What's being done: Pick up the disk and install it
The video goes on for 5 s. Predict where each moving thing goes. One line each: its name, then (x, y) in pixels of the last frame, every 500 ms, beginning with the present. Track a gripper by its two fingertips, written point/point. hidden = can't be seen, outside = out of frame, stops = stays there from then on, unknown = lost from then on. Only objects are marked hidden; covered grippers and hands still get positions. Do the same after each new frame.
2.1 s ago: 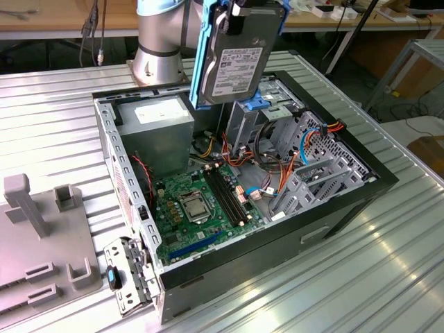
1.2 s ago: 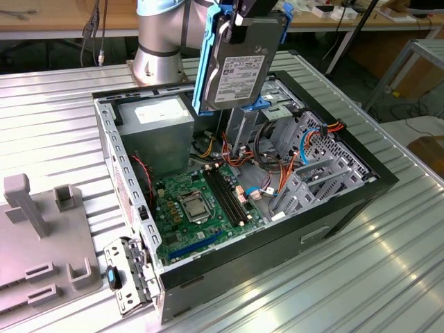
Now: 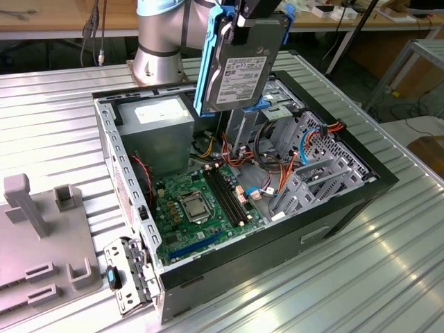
hard drive in blue caddy: (241, 61) (246, 66) (257, 69) (273, 69) (279, 74) (286, 79) (294, 87) (301, 92) (307, 94) (315, 96) (322, 97)
gripper: (229, 31)/(239, 42) (236, 37)/(246, 49) (246, 40)/(257, 52) (263, 40)/(274, 52) (273, 45)/(284, 57) (279, 51)/(291, 63) (285, 56)/(298, 69) (295, 64)/(308, 77) (301, 67)/(315, 80) (311, 68)/(324, 81) (318, 69)/(331, 82)

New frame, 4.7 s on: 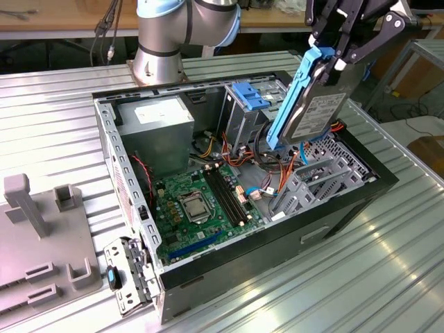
hard drive in blue caddy: (319, 96) (324, 98) (329, 100) (334, 102) (340, 103) (343, 104) (345, 107) (346, 111) (346, 116) (345, 121) (344, 126)
gripper: (314, 69)/(327, 81) (320, 70)/(334, 82) (327, 73)/(341, 85) (332, 74)/(347, 86) (338, 76)/(352, 87) (343, 76)/(357, 88) (344, 79)/(358, 91) (346, 83)/(360, 95) (345, 90)/(359, 102) (345, 95)/(358, 106) (346, 106)/(359, 118)

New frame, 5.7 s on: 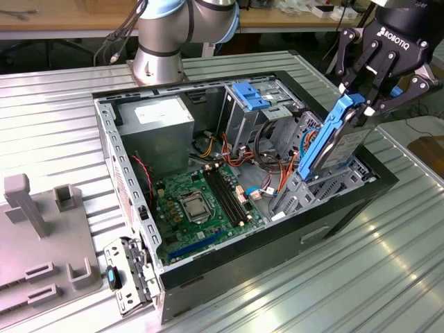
hard drive in blue caddy: (343, 133) (342, 135) (341, 136) (340, 137) (339, 138) stops
gripper: (344, 109)/(358, 121) (343, 111)/(356, 123) (343, 112)/(356, 124) (342, 114)/(355, 126) (341, 115)/(354, 127) (340, 116)/(353, 128) stops

